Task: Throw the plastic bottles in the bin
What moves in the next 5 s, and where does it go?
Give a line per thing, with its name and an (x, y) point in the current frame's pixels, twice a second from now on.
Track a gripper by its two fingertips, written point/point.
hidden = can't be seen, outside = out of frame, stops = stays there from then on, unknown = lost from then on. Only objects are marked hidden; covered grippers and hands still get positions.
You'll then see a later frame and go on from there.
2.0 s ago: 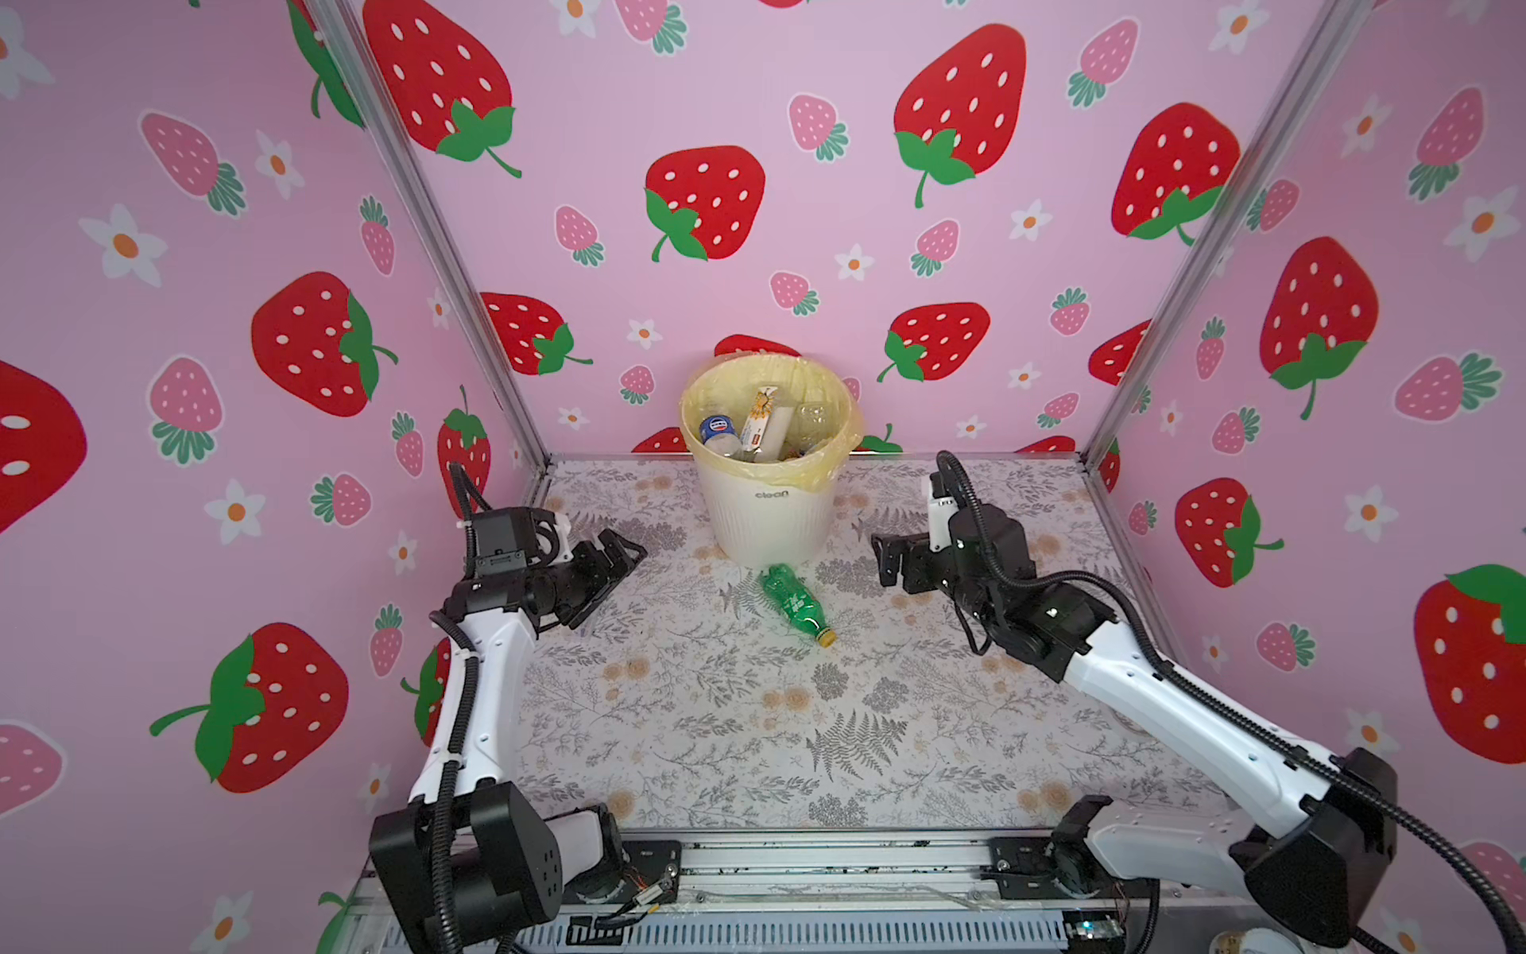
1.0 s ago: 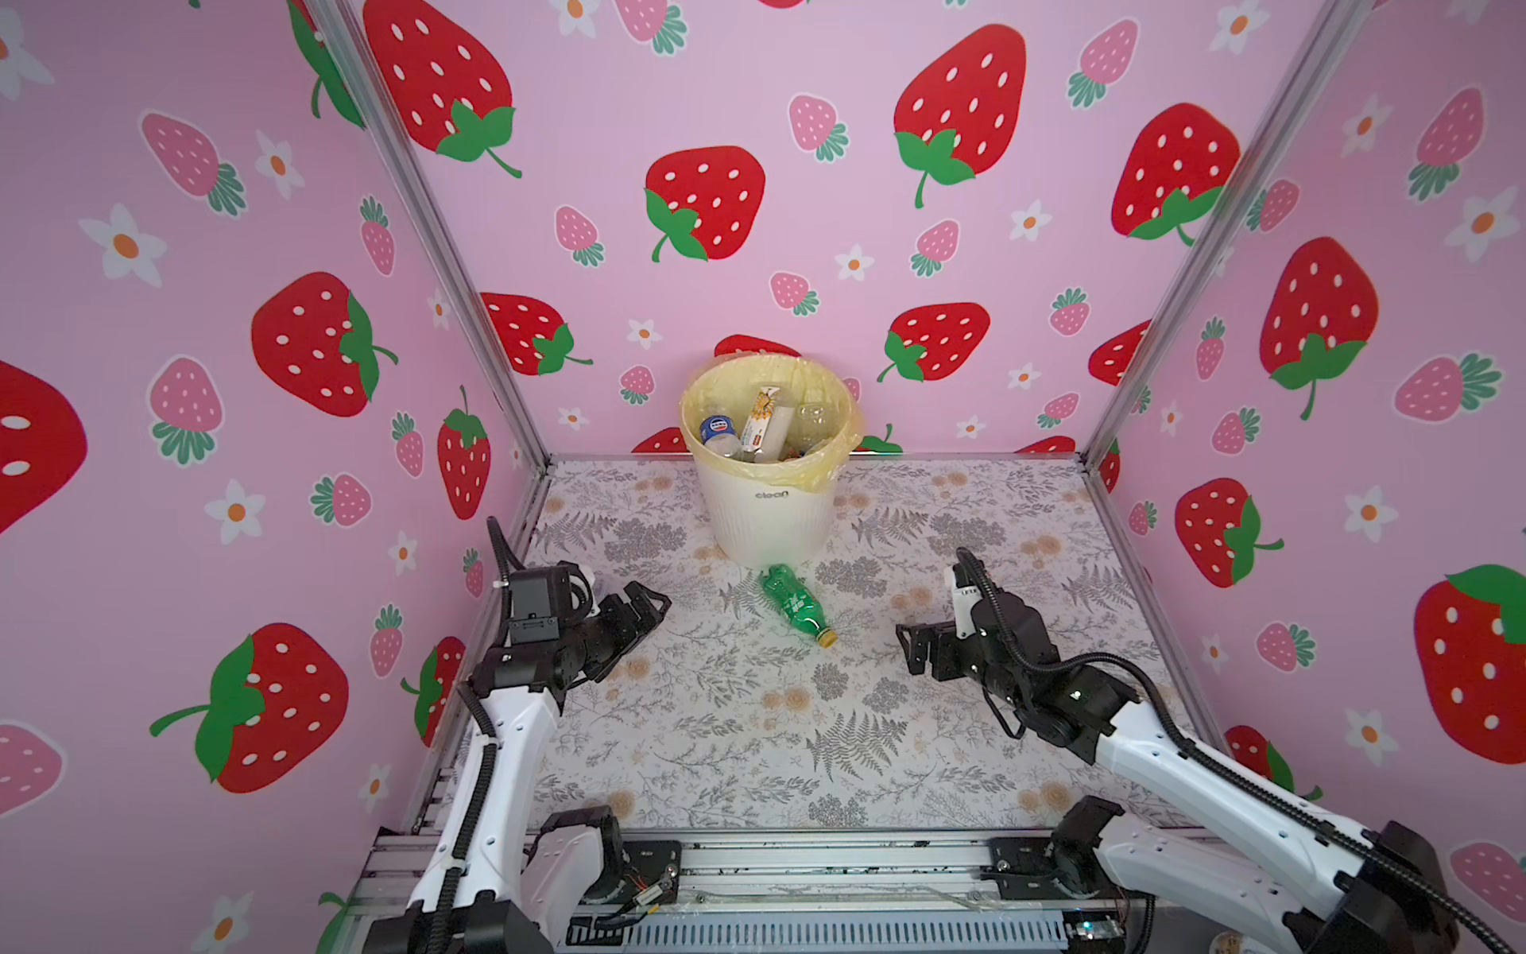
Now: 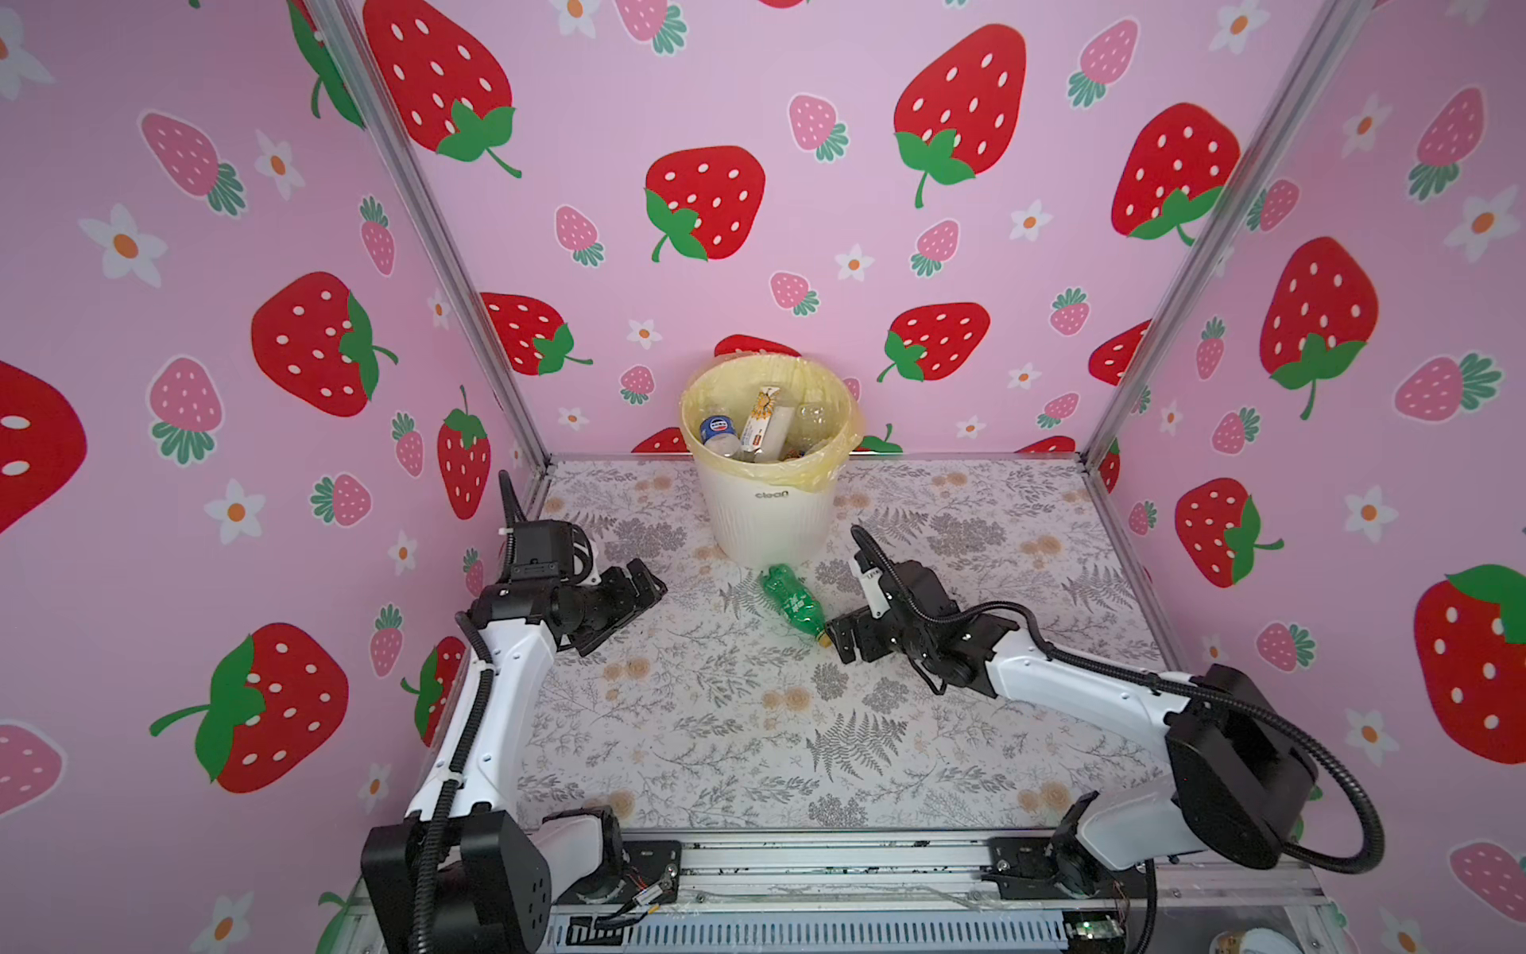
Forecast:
green plastic bottle: (794, 601) (794, 601) (794, 601) (794, 601) (794, 601) (809, 611) (823, 605) (841, 594) (856, 575) (874, 547) (866, 507)
robot's right gripper: (826, 626)/(875, 608) (801, 619)/(843, 602) (786, 615)/(825, 600) (781, 617)/(818, 601) (785, 616)/(814, 603) (799, 627)/(829, 615) (815, 630)/(845, 620) (831, 618)/(862, 608) (845, 600)/(876, 592) (867, 577)/(899, 569) (847, 523)/(881, 514)

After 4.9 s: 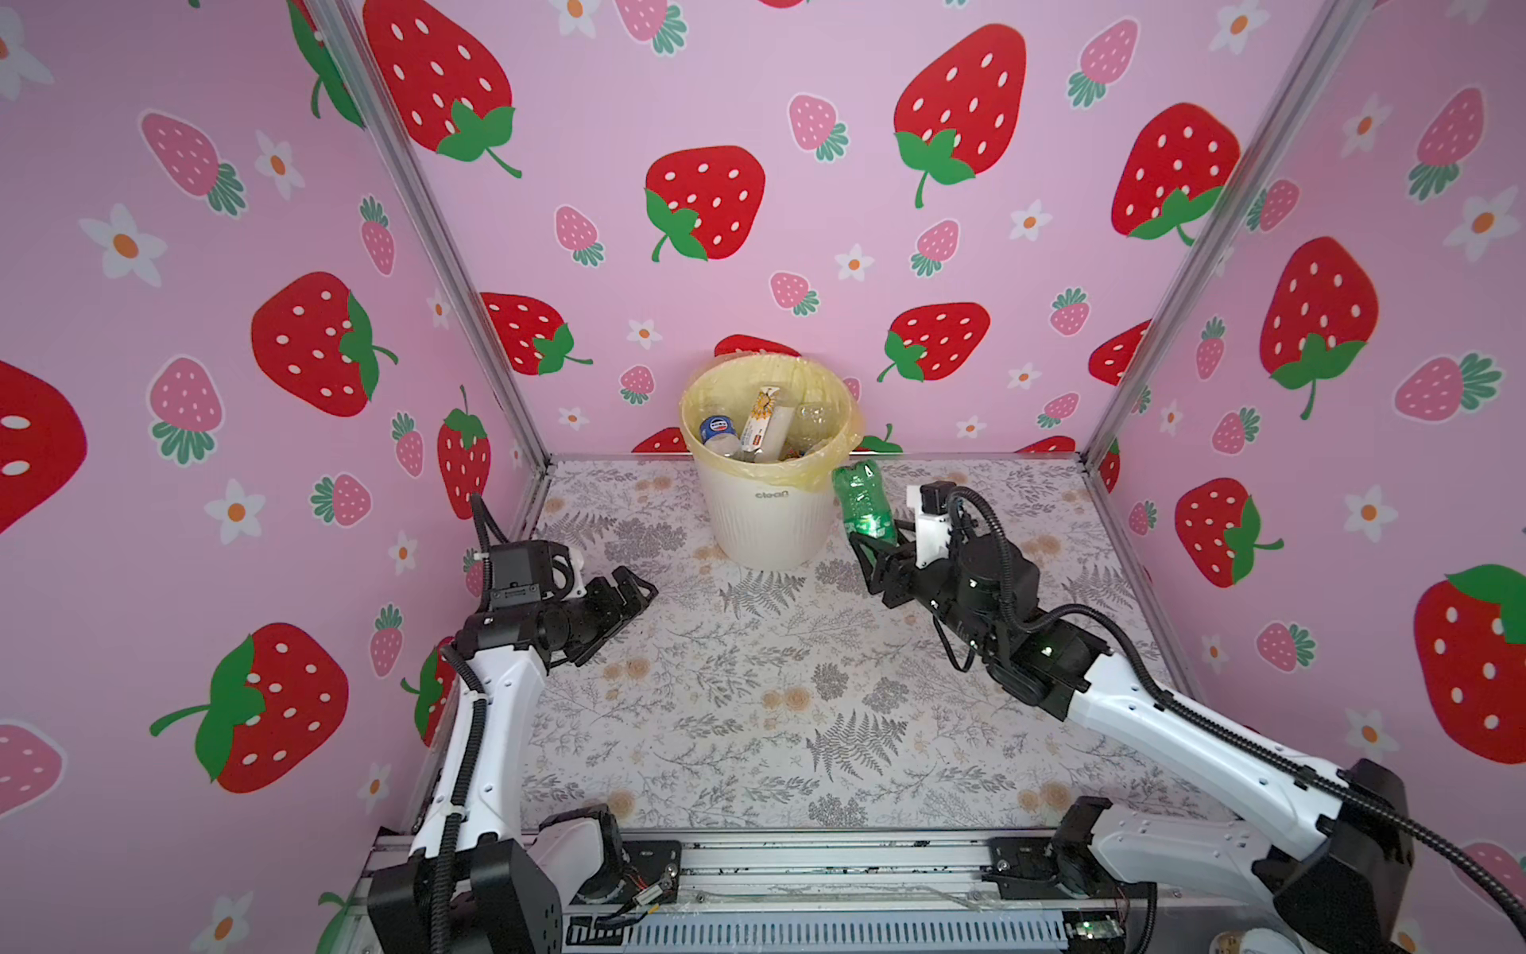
green plastic bottle: (868, 513) (858, 484) (818, 389) (791, 431) (783, 447) stops
robot's left gripper: (611, 626)/(653, 589) (612, 625)/(654, 589) (612, 625)/(653, 588) (611, 625)/(652, 588) (610, 625)/(651, 588) (610, 624)/(651, 588) (597, 618)/(644, 585) (582, 600)/(641, 576) (579, 615)/(640, 600) (601, 601)/(659, 596) (597, 595)/(655, 589)
robot's right gripper: (852, 536)/(886, 526) (842, 510)/(877, 500) (795, 380)/(846, 375) (805, 442)/(863, 435) (832, 452)/(891, 447) (875, 486)/(934, 482) (938, 506)/(1001, 508) (983, 534)/(1050, 541) (1002, 553)/(1069, 563) (1009, 567)/(1074, 578) (1043, 575)/(1104, 597)

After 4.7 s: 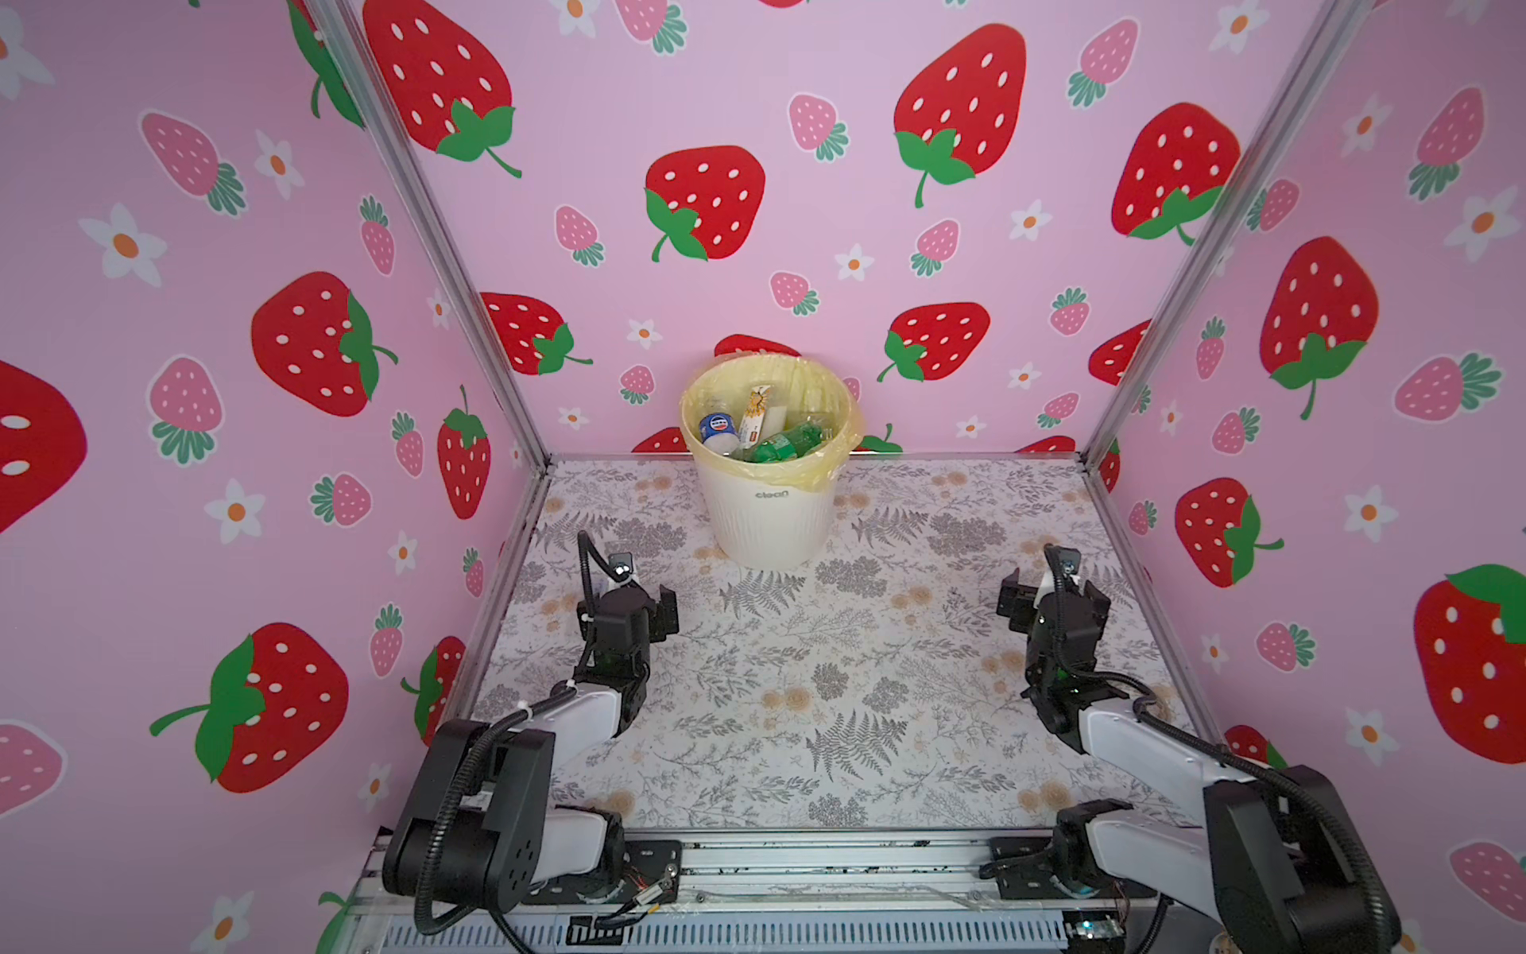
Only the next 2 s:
robot's right gripper: (1021, 570)/(1085, 585) (1054, 581)/(1115, 607) (1054, 585)/(1114, 611) (1025, 578)/(1084, 592) (1021, 576)/(1081, 588)

